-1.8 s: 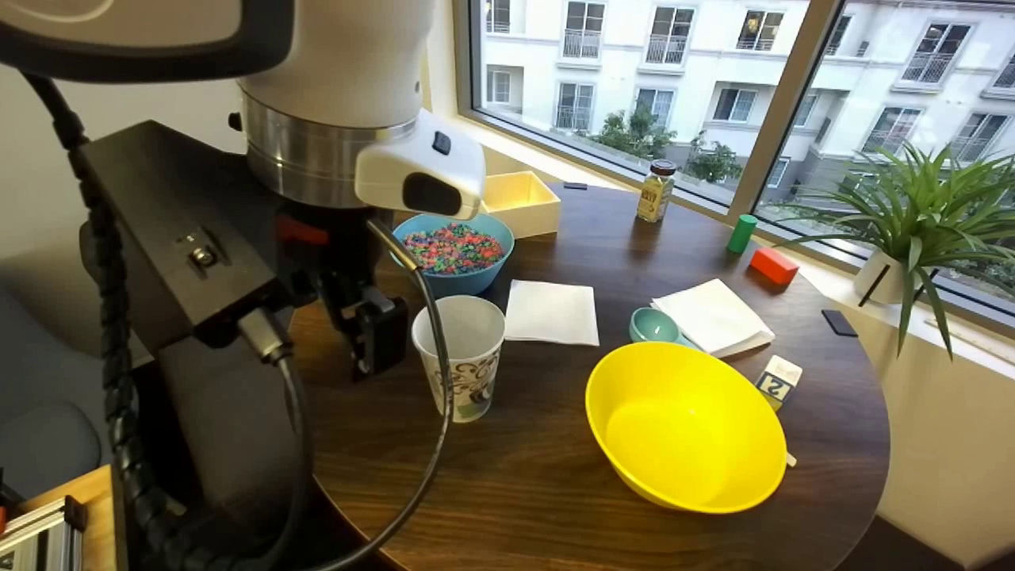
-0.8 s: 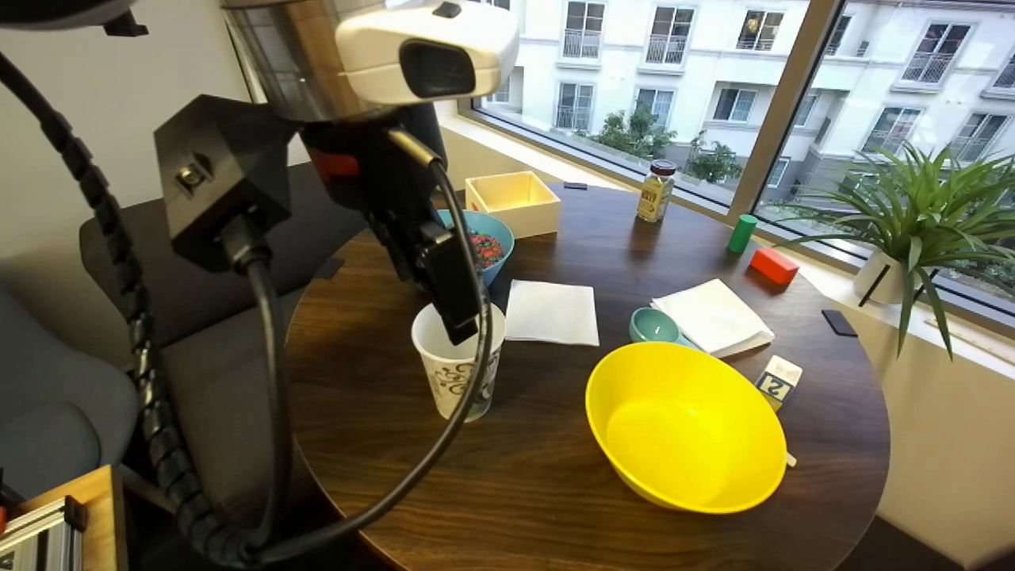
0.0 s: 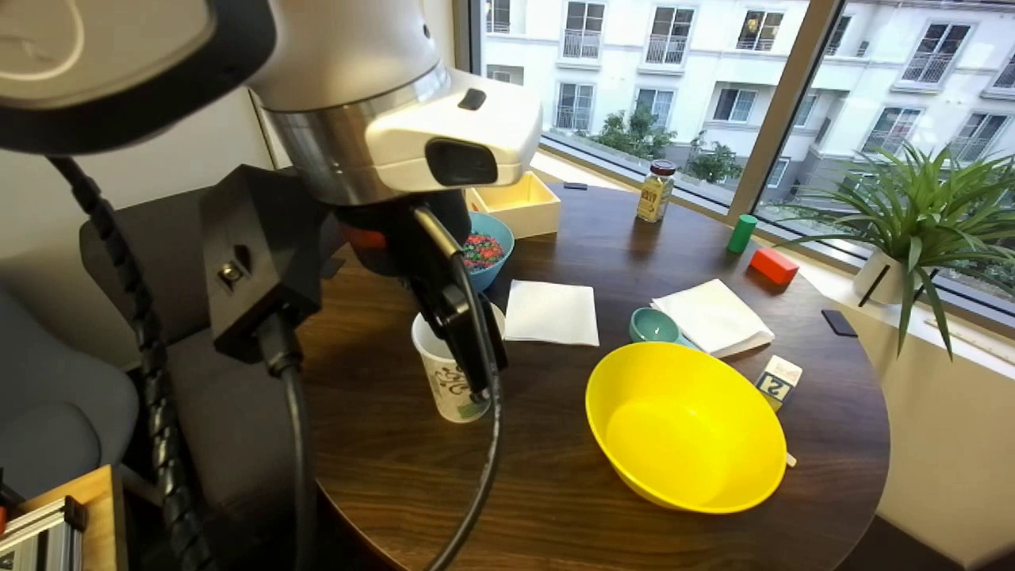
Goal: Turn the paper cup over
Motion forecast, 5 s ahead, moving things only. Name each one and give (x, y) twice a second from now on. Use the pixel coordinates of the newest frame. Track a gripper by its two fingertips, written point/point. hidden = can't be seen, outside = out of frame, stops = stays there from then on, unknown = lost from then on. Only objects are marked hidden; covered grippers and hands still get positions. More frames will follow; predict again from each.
patterned white paper cup: (460, 360) (460, 360) (464, 368) (474, 377) (477, 379) (476, 382) (479, 389) (474, 386) stops
gripper: (484, 383)/(437, 320) (498, 408)/(454, 345) (497, 394)/(480, 371) (499, 374)/(498, 372) (505, 354)/(503, 353) (490, 330)/(488, 330) (491, 344)/(489, 345) (505, 346)/(480, 351) (519, 333)/(466, 340) (506, 349)/(461, 325) (503, 349)/(471, 302)

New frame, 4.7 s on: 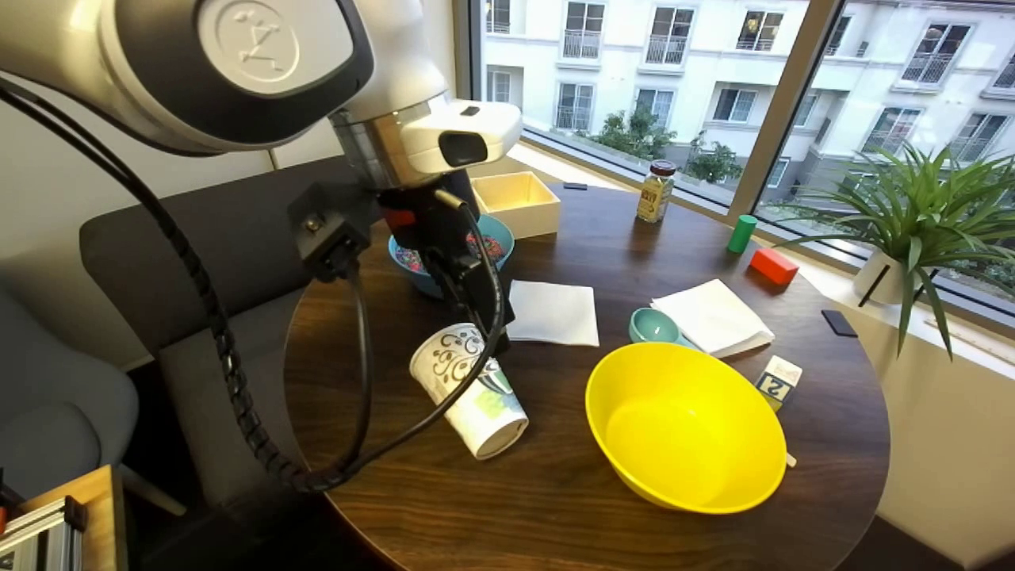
gripper: (501, 349)/(463, 312) (502, 360)/(480, 303) (491, 375)/(479, 307) (480, 383)/(488, 307) (470, 420)/(510, 341) (462, 442)/(514, 368) (459, 458)/(517, 388) (454, 462)/(516, 398) (461, 470)/(524, 407) (472, 470)/(532, 408) (474, 453)/(532, 396)

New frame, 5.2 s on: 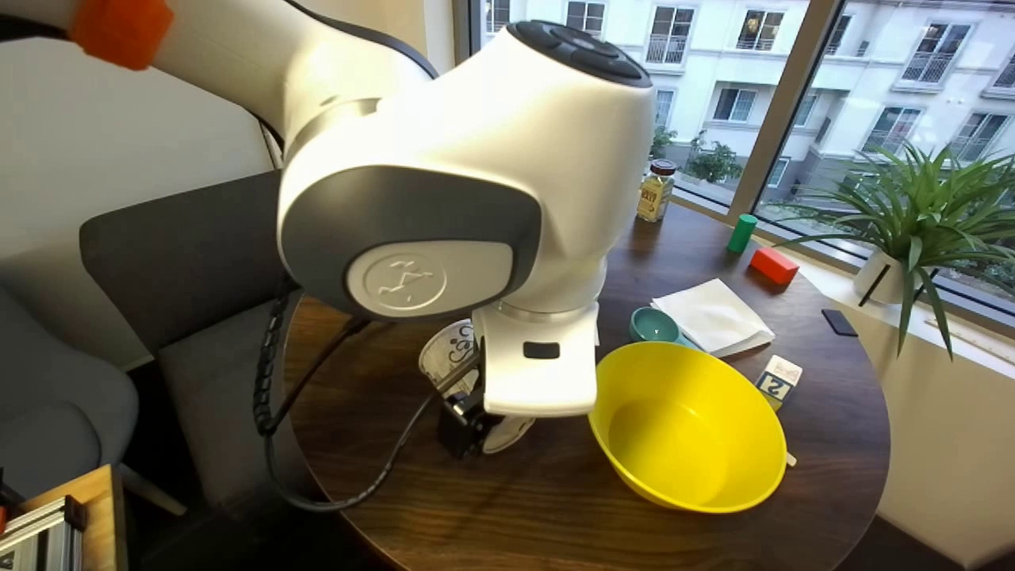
patterned white paper cup: (474, 384) (478, 372) (478, 363) (470, 363) (469, 367) (479, 368) (500, 358) (510, 356) (516, 355) (509, 356) (501, 358)
gripper: (474, 450)/(530, 395) (489, 435)/(526, 397) (497, 422)/(531, 382) (492, 408)/(525, 371) (497, 403)/(530, 371) (514, 385)/(539, 359) (535, 357)/(558, 334) (544, 356)/(566, 332) (548, 350)/(570, 328) (540, 348)/(562, 328) (524, 343)/(555, 315)

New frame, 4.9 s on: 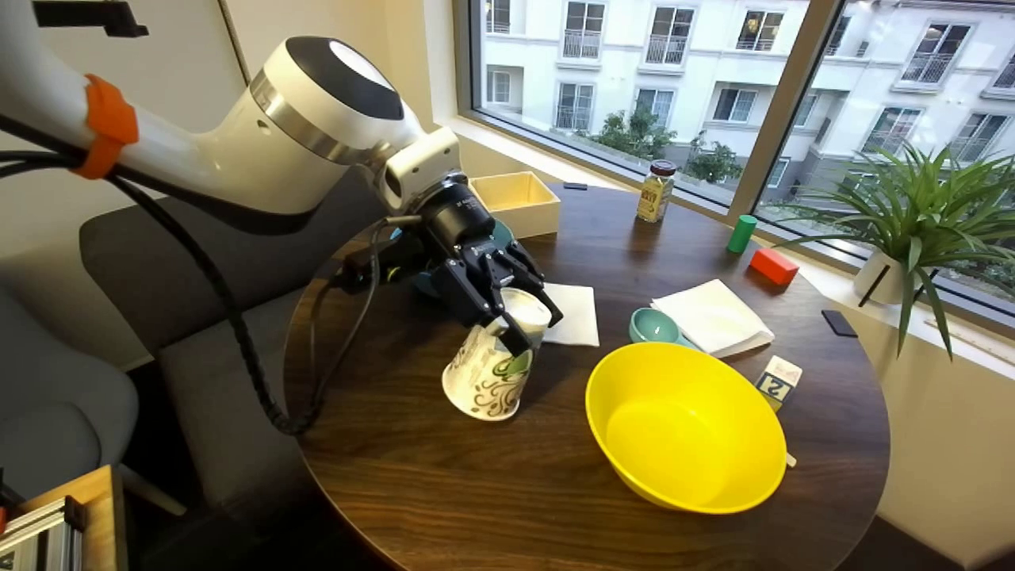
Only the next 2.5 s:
gripper: (529, 345)/(557, 320) (523, 337)/(554, 309) (525, 318)/(557, 287) (534, 288)/(567, 244) (518, 282)/(551, 221) (474, 308)/(520, 242)

